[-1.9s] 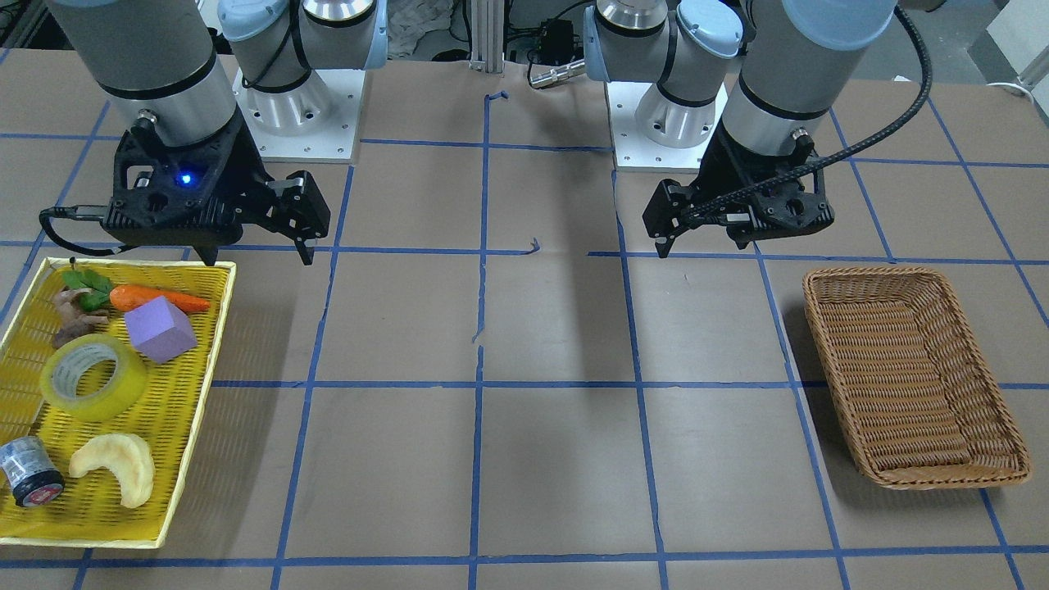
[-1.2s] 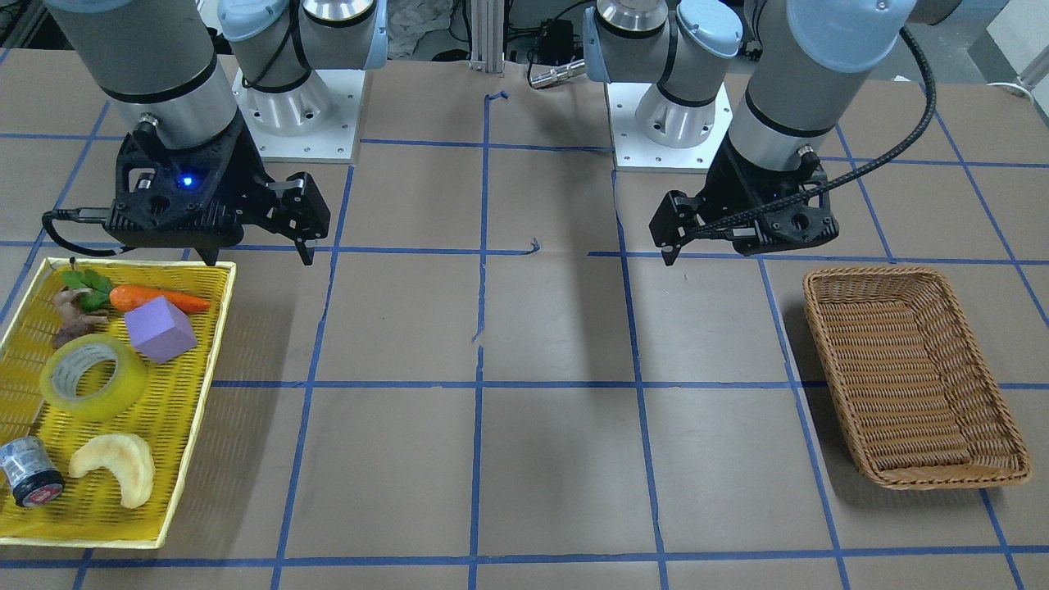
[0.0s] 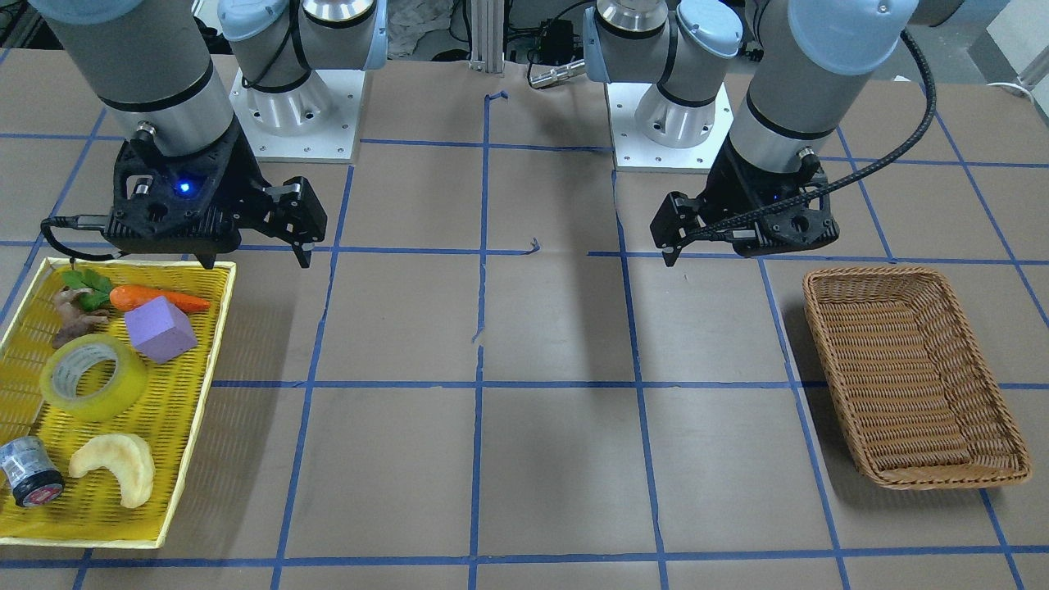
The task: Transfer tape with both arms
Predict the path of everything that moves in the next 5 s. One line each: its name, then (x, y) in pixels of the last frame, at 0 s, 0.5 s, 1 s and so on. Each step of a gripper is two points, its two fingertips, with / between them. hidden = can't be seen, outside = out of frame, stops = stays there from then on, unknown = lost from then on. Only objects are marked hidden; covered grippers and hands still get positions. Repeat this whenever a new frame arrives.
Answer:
yellow tape roll: (93, 377) (93, 377) (93, 377) (93, 377) (93, 377) (93, 377) (93, 377) (93, 392) (92, 416) (149, 447) (315, 495)
robot's right gripper: (306, 263)/(220, 264) (302, 265)/(215, 266) (275, 272)/(186, 275) (143, 316)/(52, 335) (51, 379)/outside (69, 389)/(6, 420) (84, 385)/(43, 405) (66, 394)/(51, 401) (31, 418)/(13, 426) (120, 454)/(101, 460) (288, 491)/(270, 495)

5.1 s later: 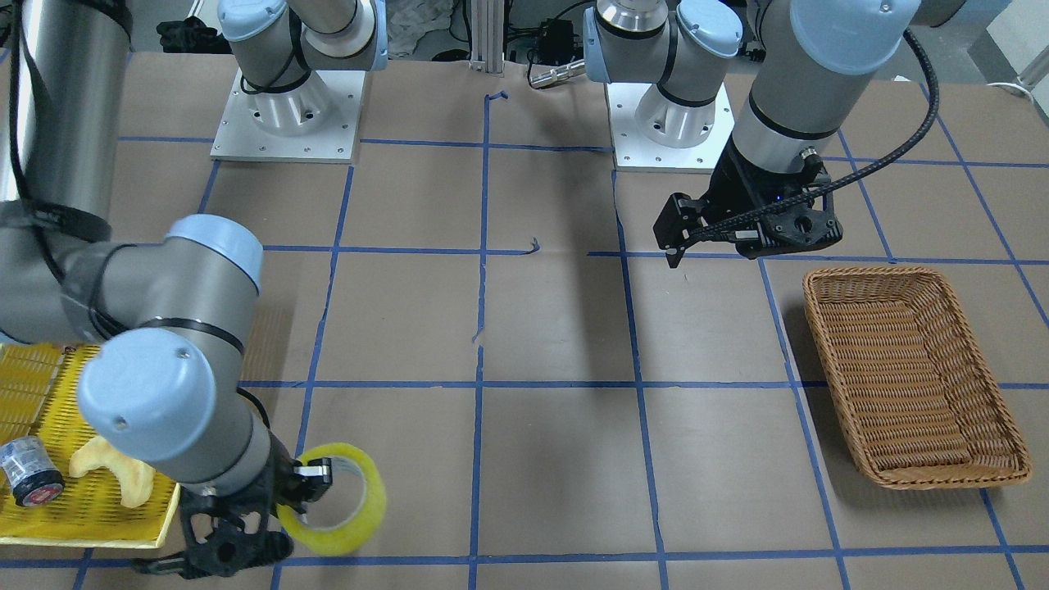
yellow tape roll: (333, 500) (446, 514) (477, 510) (475, 511) (473, 512) (472, 513) (472, 513) (472, 513) (472, 513) (486, 509) (527, 498)
robot's left gripper: (744, 254)/(673, 263) (746, 255)/(675, 262) (747, 255)/(675, 262) (747, 256)/(676, 263) (754, 266)/(683, 274) (741, 365)/(671, 372) (676, 449)/(604, 457) (585, 499)/(518, 503) (542, 501)/(482, 502) (517, 503)/(492, 503) (534, 504)/(516, 504)
robot's right gripper: (301, 499)/(283, 502) (423, 521)/(407, 525) (449, 514)/(434, 519) (464, 506)/(419, 521) (450, 444)/(377, 466) (354, 307)/(270, 322) (330, 222)/(246, 233) (314, 224)/(227, 234) (285, 231)/(196, 239) (282, 237)/(192, 244) (279, 240)/(188, 248)

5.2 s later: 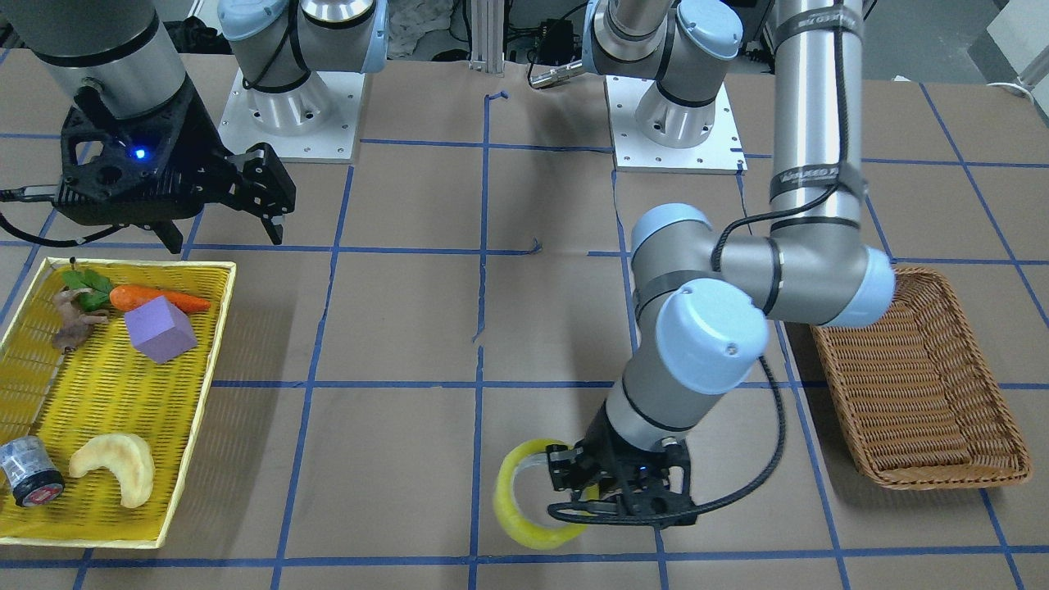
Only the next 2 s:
yellow tape roll: (543, 493) (752, 421) (904, 369) stops
robot's left gripper: (590, 496)/(572, 496) (804, 438)/(785, 437) (962, 369)/(946, 367) (954, 368)/(929, 365) (1009, 323)/(946, 320)

